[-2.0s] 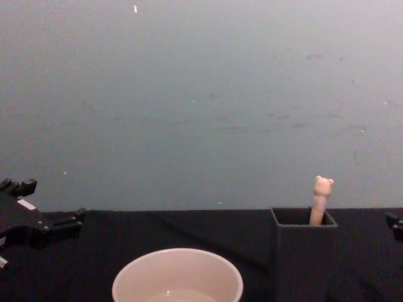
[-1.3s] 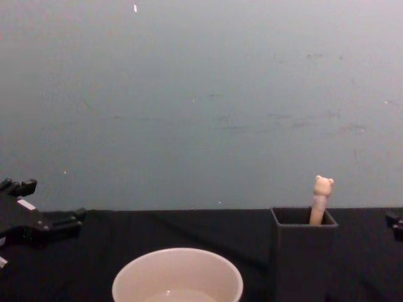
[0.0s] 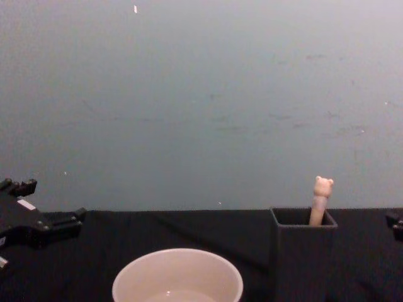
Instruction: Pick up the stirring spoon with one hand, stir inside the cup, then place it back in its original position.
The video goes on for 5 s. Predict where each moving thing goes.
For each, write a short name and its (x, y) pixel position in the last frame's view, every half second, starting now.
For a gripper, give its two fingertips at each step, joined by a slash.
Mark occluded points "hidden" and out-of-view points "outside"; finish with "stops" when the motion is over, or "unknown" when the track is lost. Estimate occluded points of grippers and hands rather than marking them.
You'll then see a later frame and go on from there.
metal spoon with pink bear handle: (312, 241) (312, 241) (312, 241) (312, 241) (312, 241) (312, 241) (312, 241) (312, 241) (312, 241) (314, 215) (317, 183)
robot's right gripper: (389, 219)/outside (386, 217)/outside (370, 211)/outside (340, 213)/(373, 198) (305, 201)/(339, 189) (294, 197)/(328, 185) (295, 197)/(328, 185) (301, 194)/(321, 187) (310, 192)/(317, 189) (309, 188)/(317, 185) (313, 145)/(321, 142)

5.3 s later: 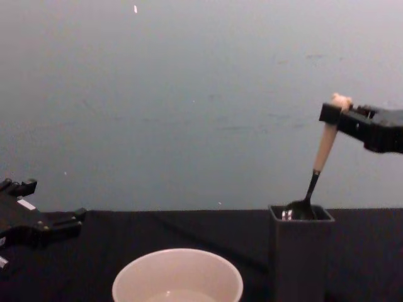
metal spoon with pink bear handle: (319, 164) (310, 133) (257, 151) (210, 203) (191, 227) (182, 245) (196, 241) (187, 251) (178, 260) (191, 243) (207, 242)
robot's right gripper: (323, 113)/(331, 111) (325, 74)/(334, 72) (268, 85)/(276, 82) (210, 144)/(217, 138) (186, 174)/(194, 167) (175, 195)/(183, 187) (187, 193)/(195, 184) (202, 203)/(210, 194) (171, 210)/(179, 201) (182, 192)/(190, 184) (201, 189)/(209, 181)

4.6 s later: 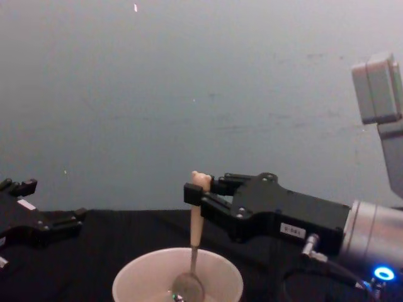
metal spoon with pink bear handle: (195, 240) (210, 243) (192, 261) (186, 247) (193, 239) (203, 238) (217, 256) (181, 255) (191, 237) (208, 242) (190, 256)
robot's right gripper: (187, 190)/(195, 183) (205, 190)/(213, 183) (189, 212)/(197, 203) (172, 197)/(181, 189) (190, 187)/(199, 180) (196, 186)/(205, 179) (211, 205)/(218, 197) (172, 204)/(181, 196) (184, 189)/(192, 181) (208, 192)/(216, 184) (176, 207)/(185, 198)

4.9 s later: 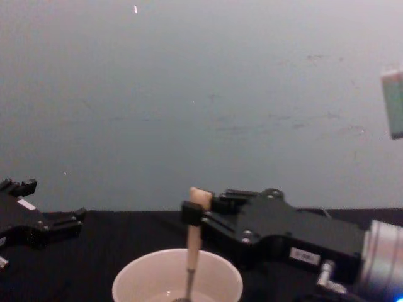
metal spoon with pink bear handle: (191, 260) (184, 240) (215, 195) (246, 151) (277, 107) (315, 127) (316, 151) (308, 183) (298, 217) (297, 231) (301, 236)
robot's right gripper: (189, 208)/(198, 199) (176, 192)/(185, 184) (193, 175)/(201, 168) (213, 108)/(222, 102) (285, 51)/(294, 45) (325, 72)/(334, 66) (321, 100)/(329, 94) (306, 137)/(314, 131) (294, 171)/(301, 166) (293, 185)/(300, 180) (294, 185)/(301, 181)

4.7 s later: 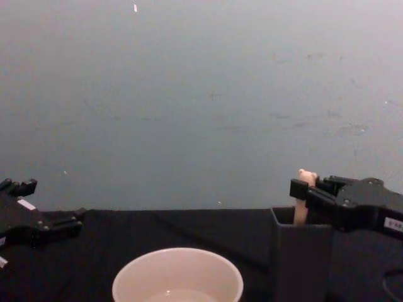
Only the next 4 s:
metal spoon with pink bear handle: (298, 234) (304, 237) (310, 239) stops
robot's right gripper: (293, 186)/(301, 181) (294, 185)/(302, 181) (285, 188)/(305, 177) (279, 193)/(313, 173) (318, 128)/(360, 116) (344, 200)/(388, 190) (344, 197)/(388, 187) stops

